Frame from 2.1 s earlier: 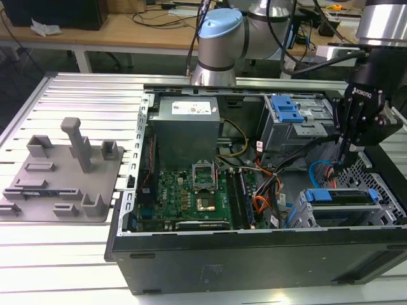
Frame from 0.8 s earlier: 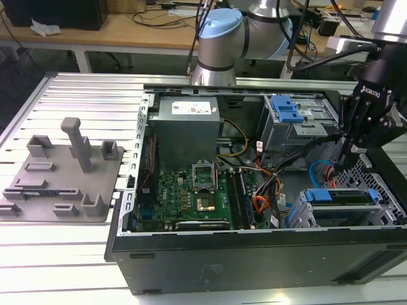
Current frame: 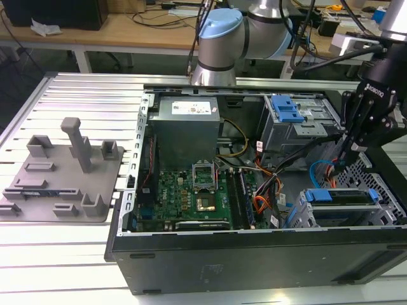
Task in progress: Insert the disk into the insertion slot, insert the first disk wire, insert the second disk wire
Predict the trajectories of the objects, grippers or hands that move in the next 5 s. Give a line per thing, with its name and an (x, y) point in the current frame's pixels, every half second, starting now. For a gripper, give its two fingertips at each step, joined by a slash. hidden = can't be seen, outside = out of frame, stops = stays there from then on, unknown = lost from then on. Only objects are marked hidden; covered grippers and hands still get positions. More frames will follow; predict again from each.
red and orange disk power wire: (333, 172) (336, 174) (339, 176) (340, 177) stops
gripper: (344, 158)/(346, 160) (348, 163)/(349, 165) (352, 168)/(354, 171) (354, 172)/(356, 174) (357, 174)/(359, 177) (355, 173)/(357, 175) (354, 171)/(356, 174) (354, 171)/(355, 173) (354, 172)/(356, 175) (356, 175)/(357, 177) (357, 176)/(359, 179)

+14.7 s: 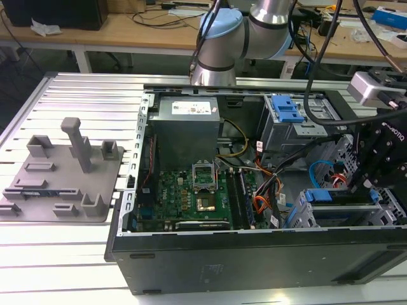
gripper: (353, 184)/(357, 191) (355, 172)/(366, 188) (354, 161)/(371, 185) (354, 161)/(370, 185) (354, 161)/(370, 184) (354, 161)/(370, 184) (349, 163)/(367, 185) (349, 162)/(368, 183) (351, 154)/(369, 172) (348, 147)/(363, 160) (349, 149)/(363, 158)

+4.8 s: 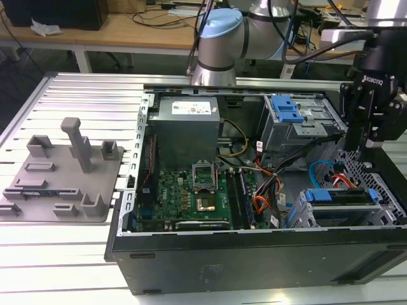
gripper: (349, 149)/(362, 159) (347, 150)/(361, 158) (342, 150)/(356, 159) (338, 151)/(352, 160) (340, 157)/(351, 164) (338, 159)/(346, 164) (336, 160)/(344, 166) (335, 162)/(343, 167) (335, 163)/(342, 169) (337, 166)/(339, 168) (336, 167)/(339, 168)

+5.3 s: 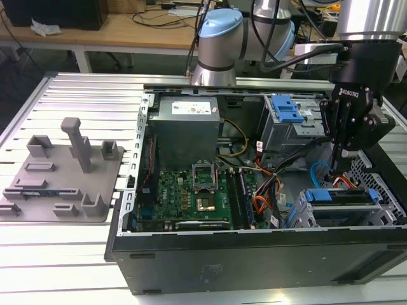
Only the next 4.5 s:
gripper: (337, 166)/(339, 168) (333, 163)/(335, 165) (333, 160)/(336, 163) (335, 163)/(337, 166) (336, 165)/(338, 168) (340, 169)/(342, 172) (344, 171)/(346, 174) stops

